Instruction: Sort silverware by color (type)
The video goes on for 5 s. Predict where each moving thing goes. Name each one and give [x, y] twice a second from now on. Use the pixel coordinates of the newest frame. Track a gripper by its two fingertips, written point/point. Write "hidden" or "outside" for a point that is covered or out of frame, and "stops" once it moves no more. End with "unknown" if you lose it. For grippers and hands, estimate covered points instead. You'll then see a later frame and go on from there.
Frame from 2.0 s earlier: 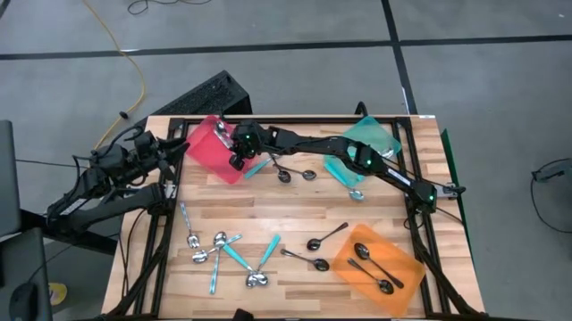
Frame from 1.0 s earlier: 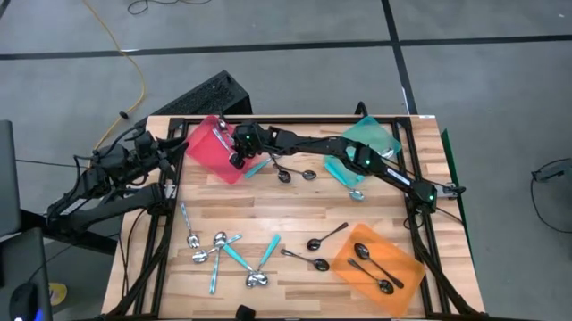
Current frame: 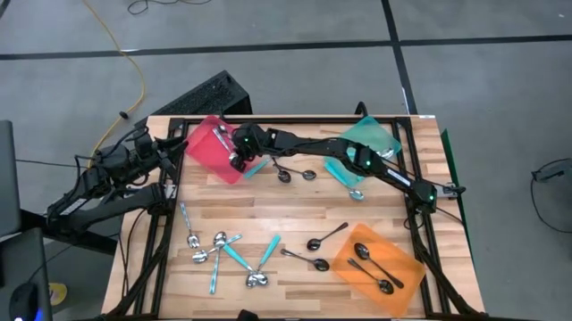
robot's left gripper: [184, 138]/[188, 142] [184, 139]/[188, 142] [184, 138]/[188, 142] [184, 138]/[188, 142] [184, 139]/[188, 143] [184, 139]/[188, 143] [184, 139]/[188, 143] [215, 167]/[217, 172] [220, 200]/[219, 205] [221, 188]/[223, 192] [222, 182]/[225, 185]
robot's right gripper: [234, 149]/[235, 147] [237, 155]/[238, 154] [238, 152]/[239, 150] [236, 152]/[238, 150] [233, 154]/[235, 150] [227, 151]/[231, 145] [241, 106]/[245, 99] [311, 113]/[314, 104] [330, 166]/[331, 157] [316, 120]/[320, 115] [326, 143]/[327, 135]

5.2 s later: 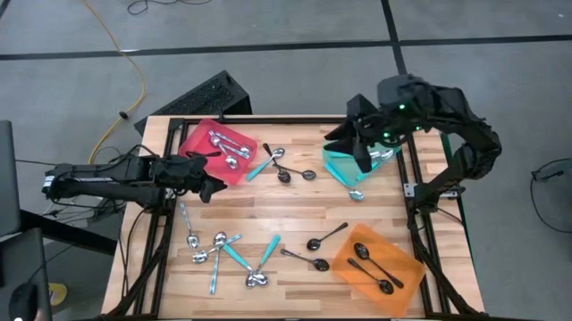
robot's left gripper: [223, 183]/[226, 186] [228, 187]/[229, 192] [231, 209]/[230, 216] [243, 220]/[242, 226] [234, 248]/[232, 255] [232, 250]/[230, 258] [241, 250]/[238, 257] [241, 252]/[237, 261] [245, 255]/[238, 267] stops
robot's right gripper: [325, 146]/[326, 138] [350, 184]/[352, 175] [344, 230]/[345, 220] [333, 229]/[333, 220] [327, 231]/[328, 221] [325, 228]/[326, 219] stops

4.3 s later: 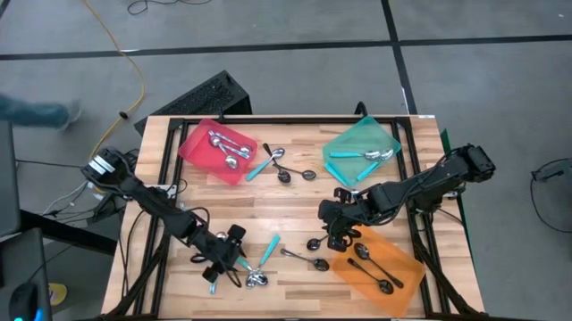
teal-handled spoon: [246, 265] [246, 264] [246, 263] [245, 260] [246, 244] [251, 211] [250, 176] [262, 162] [275, 154] [278, 152] [278, 149]
teal-handled spoon: [263, 261] [263, 259] [263, 256] [262, 252] [257, 246] stops
robot's left gripper: [245, 259]/[238, 271] [245, 258]/[239, 269] [243, 261]/[242, 263] [243, 258]/[242, 260] [239, 247]/[239, 249] [251, 204]/[251, 206] [248, 177]/[249, 179] [261, 161]/[263, 163] [273, 158]/[275, 160] [274, 149]/[275, 151] [276, 147]/[278, 149]
robot's right gripper: [322, 229]/[324, 220] [322, 229]/[324, 220] [322, 229]/[324, 220] [321, 229]/[323, 220] [318, 226]/[320, 218] [299, 211]/[303, 202] [276, 173]/[281, 164] [274, 163]/[283, 149] [278, 146]/[288, 135] [277, 143]/[286, 134] [279, 141]/[282, 138]

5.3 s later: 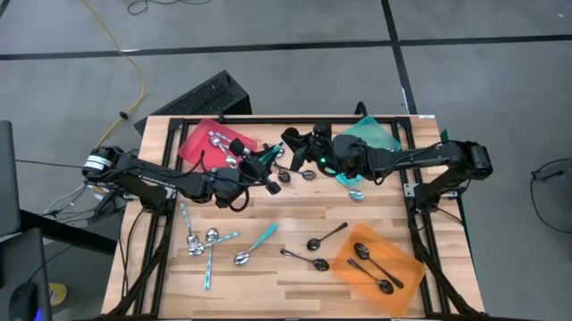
teal-handled spoon: [278, 148] [295, 130] [345, 117] [355, 134] [357, 145] [358, 147] [360, 149] [363, 153] [366, 158] stops
robot's left gripper: [276, 147]/[278, 149] [276, 152]/[280, 158] [266, 152]/[270, 158] [237, 140]/[240, 146] [227, 137]/[230, 142] [212, 132]/[216, 137] stops
robot's right gripper: [282, 137]/[282, 137] [300, 118]/[301, 118] [355, 99]/[355, 99] [367, 124]/[368, 124] [361, 138]/[362, 139] [368, 135]/[369, 136] [367, 141]/[368, 141] [371, 145]/[371, 145] [376, 148]/[377, 149] stops

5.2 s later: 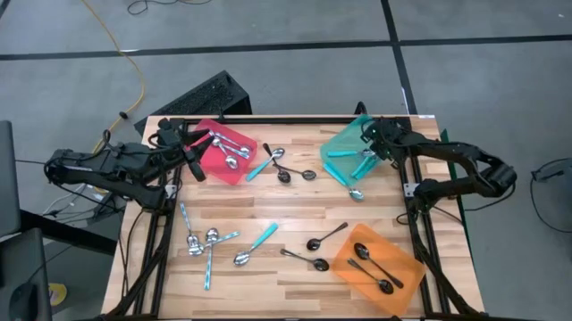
teal-handled spoon: [353, 153] [368, 150] [364, 159] [362, 158] [360, 158] [361, 157] [361, 157] [361, 157] [364, 155] stops
robot's left gripper: [210, 131]/[214, 136] [210, 132]/[214, 137] [210, 132]/[214, 137] [212, 136]/[216, 141] [218, 141]/[221, 147] [224, 145]/[227, 151] [225, 146]/[228, 151] [225, 146]/[228, 151] [225, 146]/[228, 151] [225, 146]/[228, 151] [230, 152]/[233, 157]
robot's right gripper: [377, 150]/[378, 152] [376, 151]/[380, 154] [367, 143]/[374, 148] [359, 116]/[367, 119] [334, 154]/[338, 151] [337, 174]/[338, 174] [330, 173]/[330, 172] [330, 182]/[330, 182] [334, 167]/[334, 167] [331, 159]/[332, 158] [307, 171]/[309, 169]

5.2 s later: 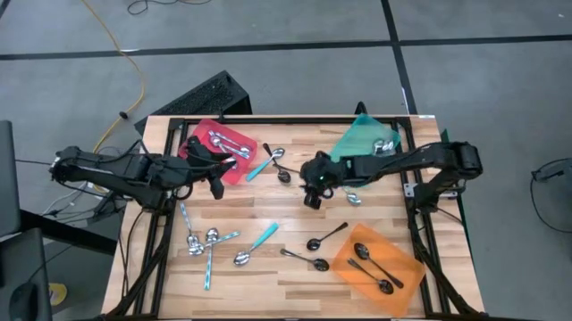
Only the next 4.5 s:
teal-handled spoon: [265, 164] [265, 164] [265, 164] [265, 164] [265, 164] [265, 162] [259, 167] [255, 168] stops
black spoon: [277, 165] [277, 165] [277, 165] [277, 165] [277, 163] hidden [274, 169] [286, 177] [290, 180] [290, 180]
black spoon: [297, 172] [297, 172] [297, 172] [297, 172] [297, 172] [297, 171] [297, 172] [297, 172] [304, 176] [313, 182]
robot's right gripper: [299, 185]/[302, 176] [288, 188]/[288, 173] [290, 189]/[286, 176] [289, 183]/[286, 171] [288, 180]/[286, 173] [289, 178]/[289, 177] [293, 182]/[293, 182] [295, 179]/[295, 178] [298, 179]/[298, 179] [306, 198]/[309, 189]

